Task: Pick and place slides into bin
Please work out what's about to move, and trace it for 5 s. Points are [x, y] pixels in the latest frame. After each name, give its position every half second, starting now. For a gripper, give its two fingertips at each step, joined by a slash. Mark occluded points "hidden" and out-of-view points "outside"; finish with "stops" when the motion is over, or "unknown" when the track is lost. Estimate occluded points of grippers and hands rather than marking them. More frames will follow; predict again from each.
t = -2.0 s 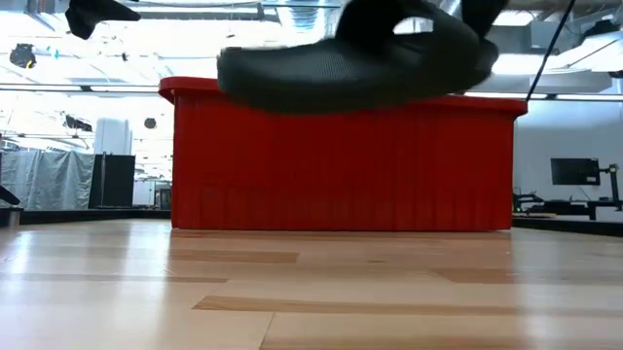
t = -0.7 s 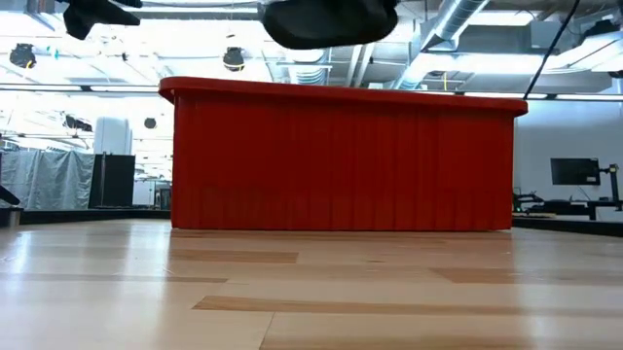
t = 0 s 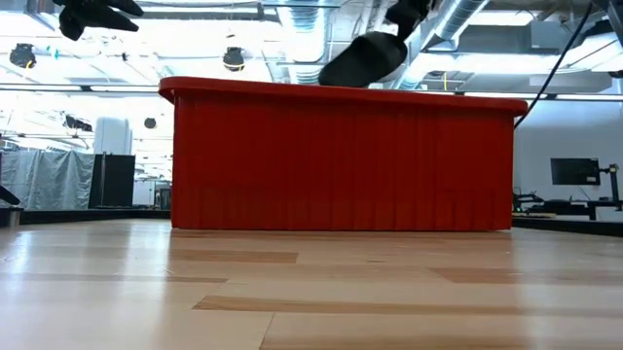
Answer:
black slide sandal: [364, 61] [374, 71] hidden hidden hidden hidden hidden hidden hidden hidden hidden
robot's right gripper: [397, 45]/[397, 45] [398, 52]/[398, 52] [390, 88]/[390, 88] [392, 122]/[392, 122] [388, 151]/[388, 151] [380, 169]/[380, 169] [374, 168]/[374, 167] [367, 166]/[367, 166] stops

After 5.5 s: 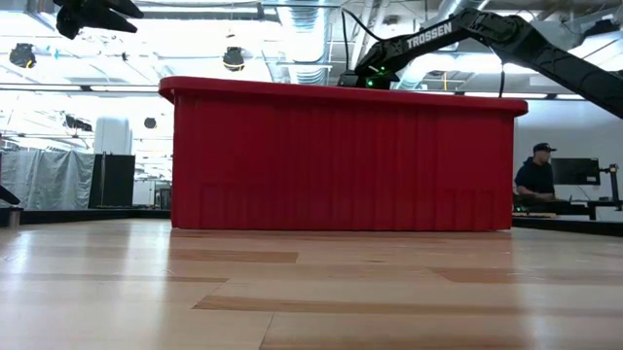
robot's right gripper: [365, 166]/[365, 166] [368, 163]/[368, 163] [365, 148]/[365, 148] [359, 140]/[359, 140] [371, 148]/[371, 148] [370, 152]/[370, 152] [368, 152]/[368, 152] [368, 151]/[368, 151] [372, 168]/[371, 168] [368, 168]/[366, 167] [368, 168]/[364, 166]

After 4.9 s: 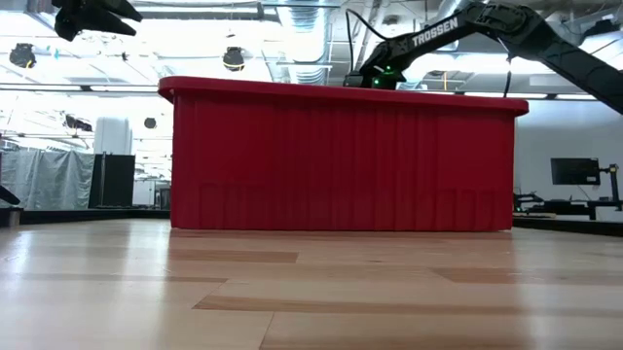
robot's left gripper: [138, 36]/[144, 25] [138, 36]/[144, 25] [138, 38]/[143, 26] [137, 39]/[142, 28] [137, 39]/[142, 28] [151, 5]/outside outside outside outside outside outside
robot's right gripper: [368, 168]/[365, 166] [368, 166]/[363, 163] [364, 157]/[360, 154] [363, 157]/[359, 154] [366, 152]/[361, 147] [351, 50]/[355, 56] outside outside outside outside outside

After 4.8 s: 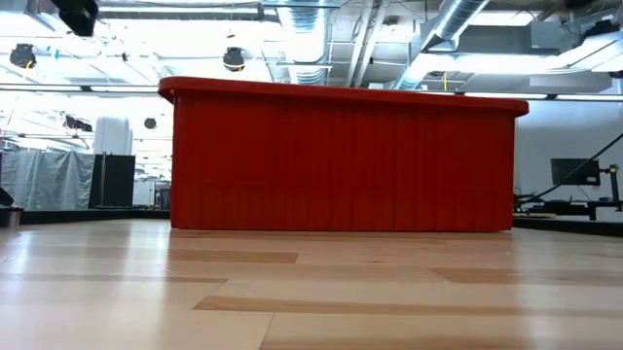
robot's left gripper: outside [146, 1]/outside outside [129, 20]/outside [130, 56]/[111, 33] [129, 67]/[112, 44] stops

